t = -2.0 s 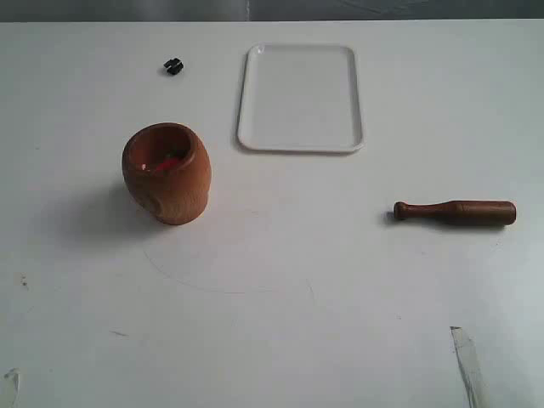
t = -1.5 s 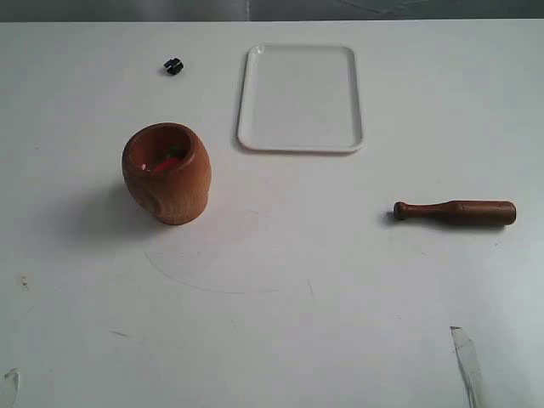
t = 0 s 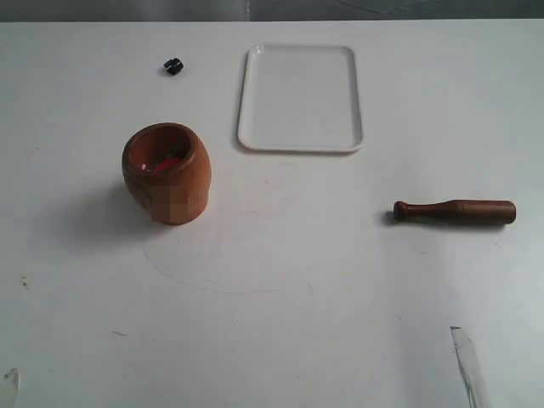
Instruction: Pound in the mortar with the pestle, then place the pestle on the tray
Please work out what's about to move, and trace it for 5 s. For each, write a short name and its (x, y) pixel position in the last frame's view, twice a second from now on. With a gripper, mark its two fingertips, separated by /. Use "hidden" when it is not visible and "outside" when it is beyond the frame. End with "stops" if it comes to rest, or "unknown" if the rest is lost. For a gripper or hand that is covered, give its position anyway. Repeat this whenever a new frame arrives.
wooden pestle: (456, 212) (456, 212) (456, 212) (456, 212) (457, 212) (448, 204) (395, 158) (332, 84) (231, 56) (137, 69) (136, 66)
robot's right gripper: outside (491, 143)/(491, 143) (441, 198)/(449, 138) (429, 224)/(432, 173) (423, 235)/(424, 190) (426, 213)/(427, 196) (370, 169)/(377, 154) (311, 31)/(326, 15) (207, 41)/(218, 21) (100, 76)/(109, 57) (122, 122)/(130, 107)

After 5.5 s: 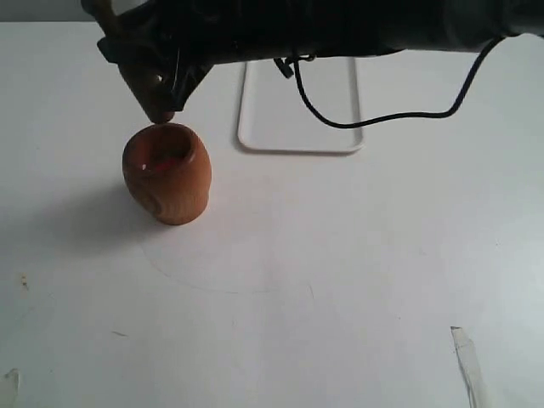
wooden pestle: (136, 64) (142, 122) (141, 125) (125, 59) (139, 127) (136, 58) (274, 5) (291, 41) (308, 77) (307, 91) (302, 98)
robot's right gripper: (101, 52)/(111, 32) (121, 110)/(130, 93) (122, 116)/(130, 100) (88, 46)/(98, 25) (119, 127)/(127, 112) (102, 44)/(112, 24) outside (281, 9)/outside (289, 68)/(301, 59) (282, 78)/(311, 57) (311, 15)/outside

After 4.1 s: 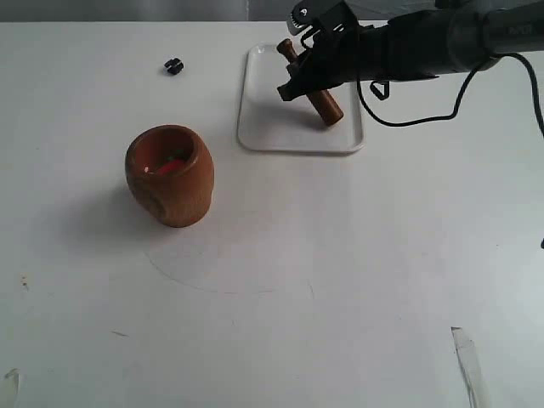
wooden pestle: (312, 84) (306, 93) (302, 98) stops
robot's right gripper: (290, 71)/(302, 62) (285, 80)/(320, 55) (328, 3)/outside outside outside (487, 57)/(487, 57) (508, 190)/(508, 190) (491, 239)/(491, 239) (485, 246)/(485, 246) (496, 261)/(496, 261) outside

